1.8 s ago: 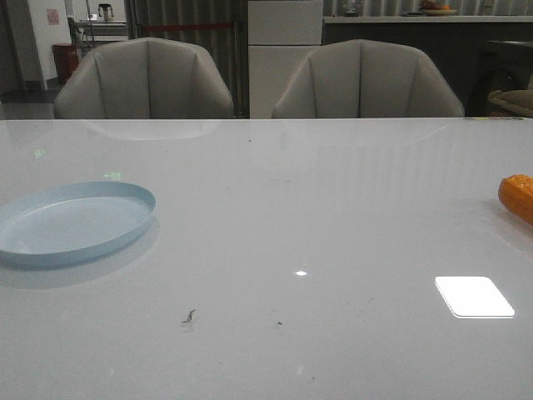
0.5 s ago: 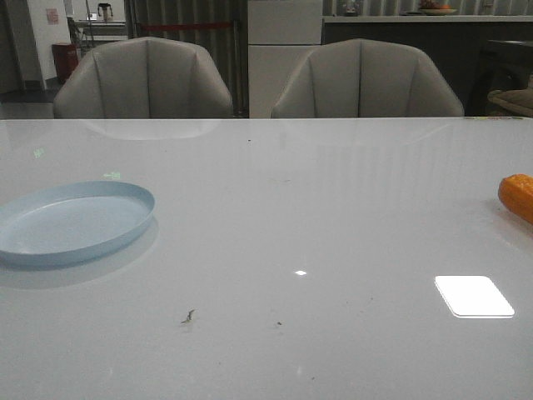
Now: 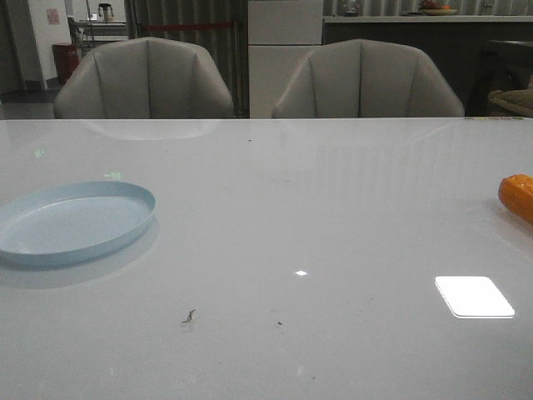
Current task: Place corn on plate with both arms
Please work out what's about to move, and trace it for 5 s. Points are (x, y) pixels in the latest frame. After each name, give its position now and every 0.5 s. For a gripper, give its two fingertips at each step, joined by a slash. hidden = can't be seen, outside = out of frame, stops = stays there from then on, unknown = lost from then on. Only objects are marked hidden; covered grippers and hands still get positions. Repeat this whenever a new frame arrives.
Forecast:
light blue plate: (69, 223) (69, 223) (69, 223) (69, 223) (69, 223) (75, 223) (81, 222) (146, 208) (268, 212) (285, 252) (285, 255)
robot's left gripper: outside outside outside outside/(5, 162) outside/(20, 226) outside/(11, 235) (3, 227)/(14, 226) (74, 200)/(83, 198) (189, 205)/(198, 202) (212, 232)/(223, 230) (211, 216)/(228, 213)

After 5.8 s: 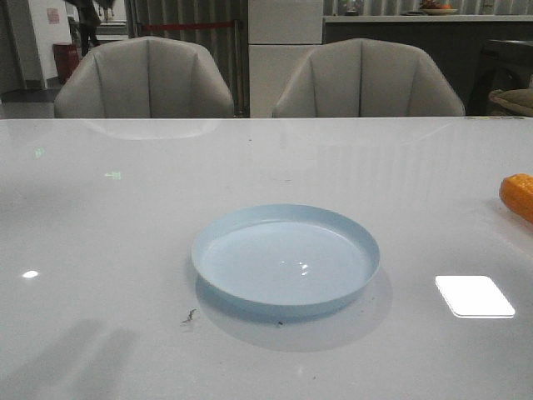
orange corn cob: (531, 202) (531, 202) (531, 203) (531, 203) (531, 203) (515, 202) (366, 174) (332, 197) (298, 219) (264, 242) (263, 242)
robot's right gripper: outside outside outside outside (525, 208)/outside (499, 203)/outside (338, 172)/(368, 163) (230, 223)/(263, 208) (231, 245)/(266, 228) (263, 137)/(298, 129) outside

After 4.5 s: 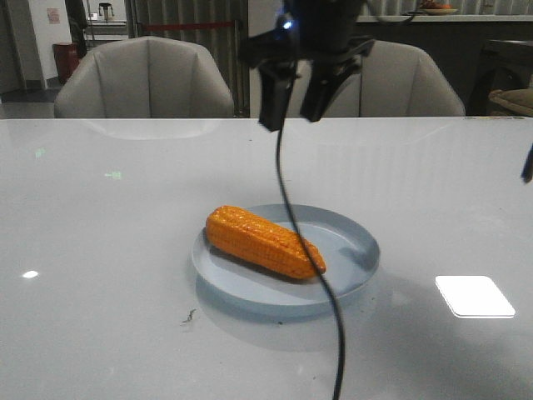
robot's right gripper: (267, 133)/(302, 125) outside outside outside outside stops

